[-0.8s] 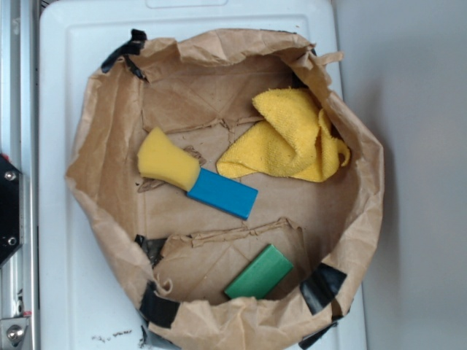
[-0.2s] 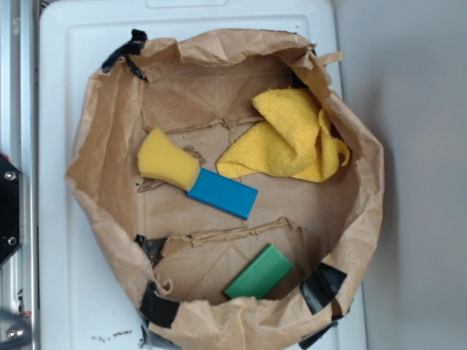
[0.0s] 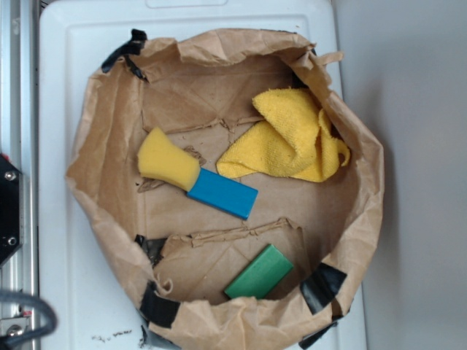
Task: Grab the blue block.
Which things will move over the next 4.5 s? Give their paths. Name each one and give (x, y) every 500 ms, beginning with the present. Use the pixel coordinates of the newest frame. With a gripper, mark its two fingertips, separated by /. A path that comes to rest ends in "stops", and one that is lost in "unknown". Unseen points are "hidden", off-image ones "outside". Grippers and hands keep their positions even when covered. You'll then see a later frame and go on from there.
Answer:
robot's right gripper: outside outside (99, 154)/(99, 265) (260, 132)/(258, 210) (316, 122)/(319, 195) (316, 122)/(320, 196) (261, 109)/(251, 183) (247, 119)/(237, 187) (244, 133)/(234, 199) (243, 153)/(233, 217)

